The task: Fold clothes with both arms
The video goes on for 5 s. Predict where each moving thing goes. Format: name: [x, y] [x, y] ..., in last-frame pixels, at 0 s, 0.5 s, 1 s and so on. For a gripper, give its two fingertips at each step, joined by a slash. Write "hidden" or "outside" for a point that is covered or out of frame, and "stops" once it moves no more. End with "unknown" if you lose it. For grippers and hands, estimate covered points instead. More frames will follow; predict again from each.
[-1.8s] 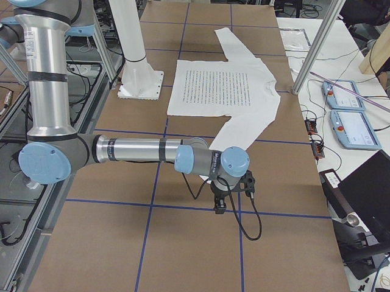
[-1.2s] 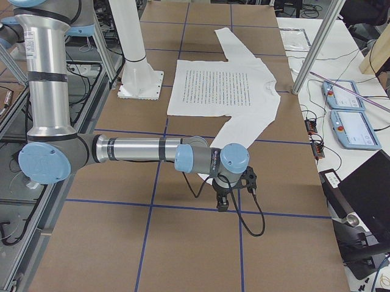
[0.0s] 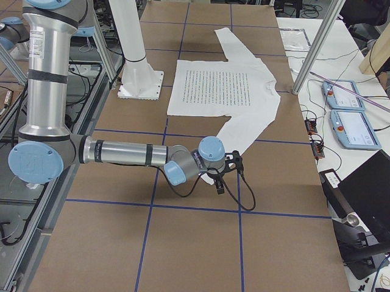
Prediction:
robot's right gripper: [214, 171]/[219, 189] [215, 162]/[220, 179] [211, 161]/[214, 177] [209, 167]/[211, 182] [208, 170]/[210, 186] [209, 172]/[210, 185] [212, 174]/[212, 180] [214, 174]/[214, 176] [215, 171]/[215, 172] [217, 152]/[217, 152] [234, 105]/[233, 106]

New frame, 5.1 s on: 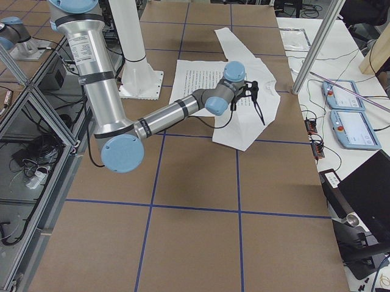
white printed long-sleeve shirt: [228, 93] [227, 88] [225, 84] stops
robot's left gripper: outside/[225, 5] outside/[225, 5] outside/[224, 5] [228, 0]/[224, 5] [227, 1]/[224, 5] [228, 1]/[224, 5] [228, 1]/[224, 5] [229, 1]/[226, 6] [226, 14]/[226, 18] [224, 19]/[225, 24] [224, 21]/[225, 26]
robot's right gripper: [237, 98]/[237, 98] [260, 58]/[260, 58] [254, 42]/[254, 42] [247, 49]/[247, 49] [246, 54]/[246, 54] [246, 53]/[246, 54] [246, 46]/[247, 53] [246, 42]/[245, 53] [242, 53]/[242, 63] [237, 76]/[238, 87] [233, 82]/[235, 94]

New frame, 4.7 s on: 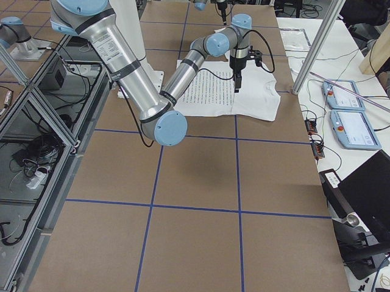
robot's left gripper: [224, 20]/[224, 25] [225, 21]/[225, 27] [225, 24]/[225, 29] [224, 26]/[224, 31] [223, 27]/[223, 31] [223, 28]/[223, 31] [224, 29]/[224, 30] [225, 29]/[225, 29] [225, 29]/[225, 29] [228, 30]/[228, 30] [229, 30]/[229, 30]
robot's right gripper: [235, 80]/[236, 91] [233, 83]/[235, 94] [232, 83]/[234, 95] [232, 83]/[234, 95] [232, 83]/[234, 94] [232, 82]/[234, 94] [232, 82]/[234, 94] [233, 82]/[234, 94] [233, 82]/[235, 94] [234, 86]/[236, 98] [235, 87]/[236, 99]

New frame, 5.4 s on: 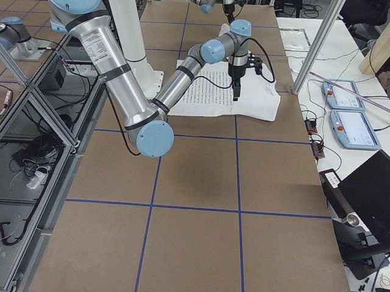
robot's left gripper: [231, 30]/[231, 30] [239, 39]/[239, 39] [244, 52]/[244, 52] [252, 56]/[252, 56] [247, 66]/[247, 66] [240, 76]/[240, 76] [241, 85]/[241, 85] [236, 92]/[237, 92] [232, 91]/[238, 91] [229, 85]/[233, 86] [223, 68]/[224, 71]
robot's right gripper: [234, 88]/[235, 100] [231, 96]/[233, 109] [227, 111]/[229, 125] [223, 122]/[225, 136] [223, 122]/[225, 136] [223, 122]/[226, 136] [223, 121]/[225, 135] [223, 120]/[225, 134] [223, 119]/[225, 133] [224, 116]/[226, 131] [223, 107]/[224, 121]

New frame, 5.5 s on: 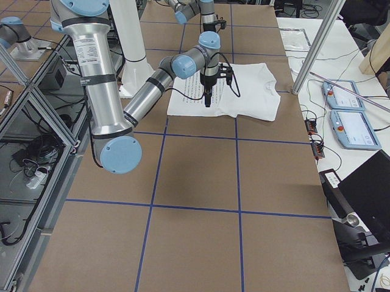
robot's left gripper: [213, 51]/[211, 55] [209, 45]/[206, 49] [208, 43]/[205, 46] [207, 43]/[204, 47] [207, 44]/[204, 48] stops
robot's right gripper: [209, 93]/[208, 107] [191, 88]/[189, 100] [179, 91]/[177, 102] [176, 96]/[175, 107] [175, 98]/[173, 108] [173, 103]/[171, 114] [171, 105]/[169, 115] [169, 107]/[168, 116] stops

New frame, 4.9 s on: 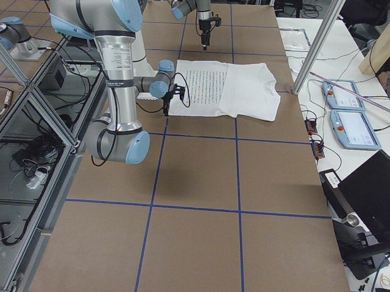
robot's right gripper: [168, 109]/[167, 116] [168, 109]/[167, 116] [169, 109]/[168, 116] [169, 110]/[168, 116] [169, 110]/[168, 116] [169, 111]/[168, 116] [169, 112]/[168, 116] [168, 112]/[168, 116] [168, 112]/[167, 116] [167, 113]/[167, 114] [169, 105]/[169, 106]

